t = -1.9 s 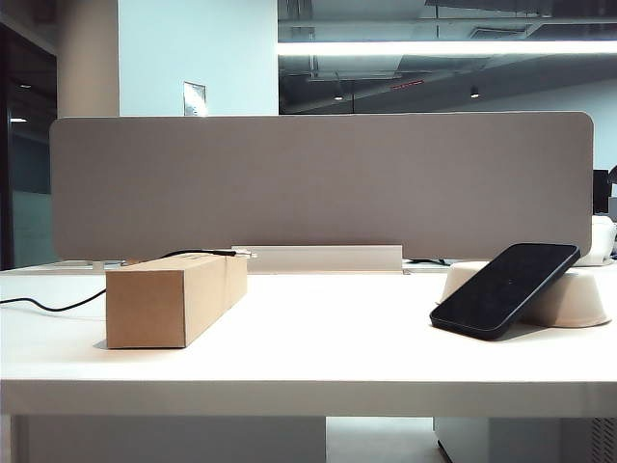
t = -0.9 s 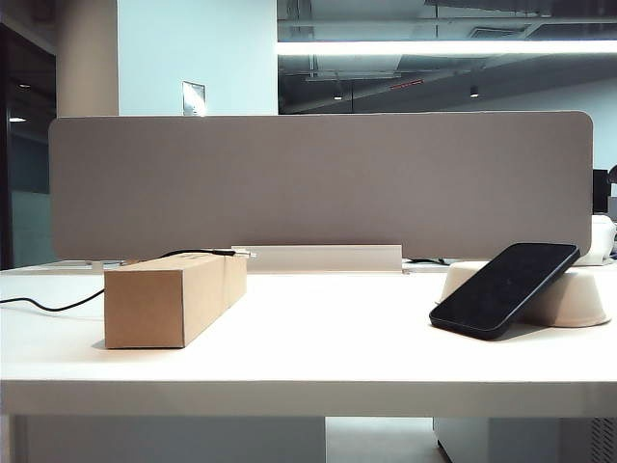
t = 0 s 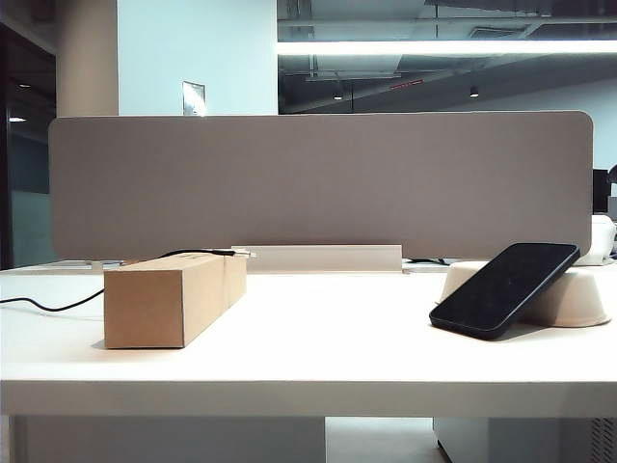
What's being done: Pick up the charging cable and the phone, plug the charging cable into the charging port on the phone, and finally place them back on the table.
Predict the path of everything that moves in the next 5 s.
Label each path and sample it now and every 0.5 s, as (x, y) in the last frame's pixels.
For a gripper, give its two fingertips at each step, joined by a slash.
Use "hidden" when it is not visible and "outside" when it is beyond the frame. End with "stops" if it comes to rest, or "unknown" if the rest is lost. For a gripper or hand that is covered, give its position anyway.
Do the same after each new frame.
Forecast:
black smartphone: (505, 290) (505, 290) (505, 290) (505, 290) (505, 290) (505, 290) (505, 290) (505, 290) (497, 282) (490, 248) (497, 138)
robot's left gripper: outside outside (77, 113)/(80, 112) (141, 136)/(142, 135) (161, 157)/(163, 156) (169, 181)/(179, 180) (171, 183)/(179, 182) (172, 181)/(180, 180) (171, 181)/(179, 180) (190, 175)/(198, 174) (221, 175)/(227, 175)
robot's right gripper: outside outside (611, 220)/(613, 220) (554, 250)/(586, 270) (502, 261)/(547, 301) (506, 276)/(554, 316) (508, 300)/(556, 339) (489, 294)/(529, 334) (491, 297)/(496, 302) (486, 279)/(490, 284) (485, 152)/(488, 157)

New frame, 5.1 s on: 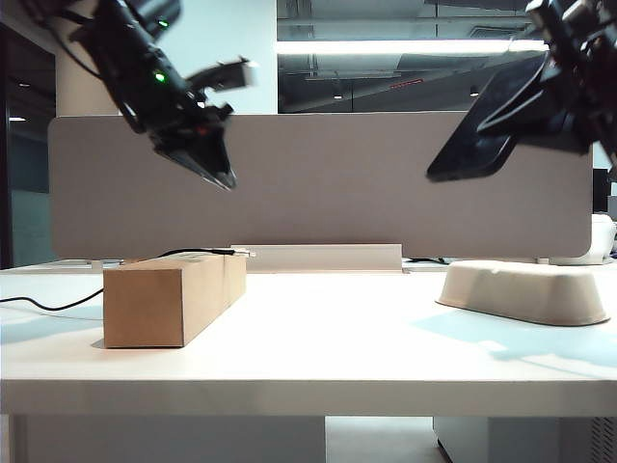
black smartphone: (499, 118) (507, 96) (508, 94) (508, 95) (508, 95) (508, 95) (506, 91) (487, 44) (453, 5) hidden hidden
black charging cable: (104, 290) (104, 290) (104, 290) (104, 286) (104, 290) (110, 274) (112, 236) (98, 200) (79, 181) (57, 195) (90, 207)
robot's left gripper: (225, 184)/(231, 184) (240, 238)/(247, 251) (240, 237)/(246, 252) (242, 254)/(246, 269) (240, 260)/(242, 271) (239, 258)/(240, 260) (248, 188)/(249, 189) (267, 110)/(269, 108) (304, 18)/(305, 13) outside outside
robot's right gripper: (487, 139)/(491, 143) (502, 112)/(505, 116) (502, 117)/(506, 122) (502, 118)/(506, 123) (502, 118)/(506, 123) (503, 118)/(506, 123) (501, 114)/(504, 118) (480, 66)/(482, 72) outside outside outside

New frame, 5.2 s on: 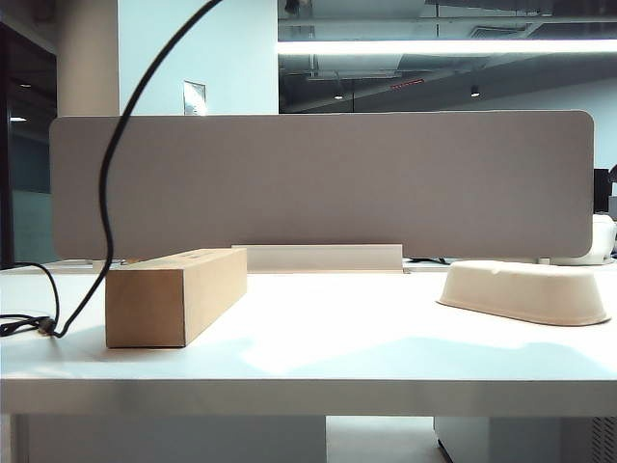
black charging cable: (104, 212) (133, 223) (142, 227) (146, 227) (143, 227) (134, 227) (134, 227) (138, 227) (148, 227) (150, 227) (157, 242)

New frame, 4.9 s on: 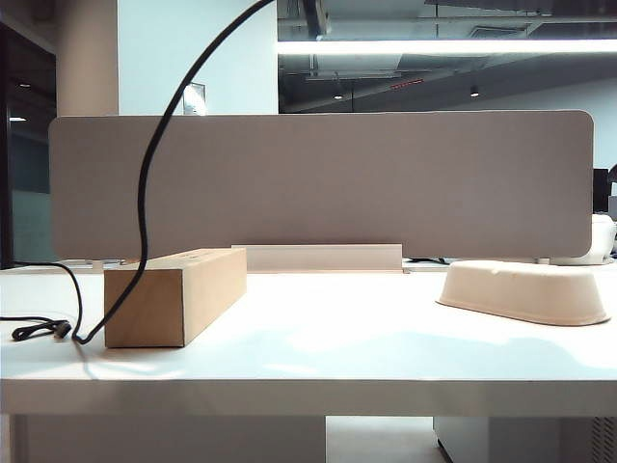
black smartphone: hidden (468, 68) (469, 218) (486, 260) (499, 276) (510, 280) (521, 284) (525, 287) stops
black charging cable: (144, 230) (188, 271) (156, 330) (161, 331) (166, 331) (169, 334) stops
beige paper tray: (523, 292) (523, 292) (523, 292) (524, 292) (530, 292) (538, 291) (543, 291) stops
robot's left gripper: outside (271, 30)/outside (225, 47)/(225, 44) (221, 47)/(222, 44) (221, 46)/(222, 44) (221, 45)/(222, 42) (219, 40)/(220, 37) (209, 29)/(210, 26) (150, 37)/(151, 36) (63, 35)/(64, 34) outside
robot's right gripper: outside (464, 86)/(467, 91) (467, 235)/(471, 240) (493, 282)/(497, 286) (497, 292)/(501, 296) (513, 297)/(553, 335) (528, 294)/(572, 340) (595, 278)/outside outside (579, 58)/(580, 59) outside

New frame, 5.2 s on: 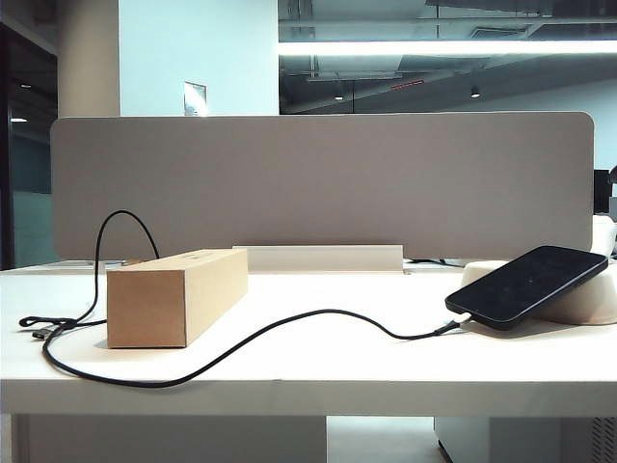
robot's right gripper: outside (605, 24)/(606, 26) (615, 32)/(615, 33) outside outside outside outside outside outside outside outside

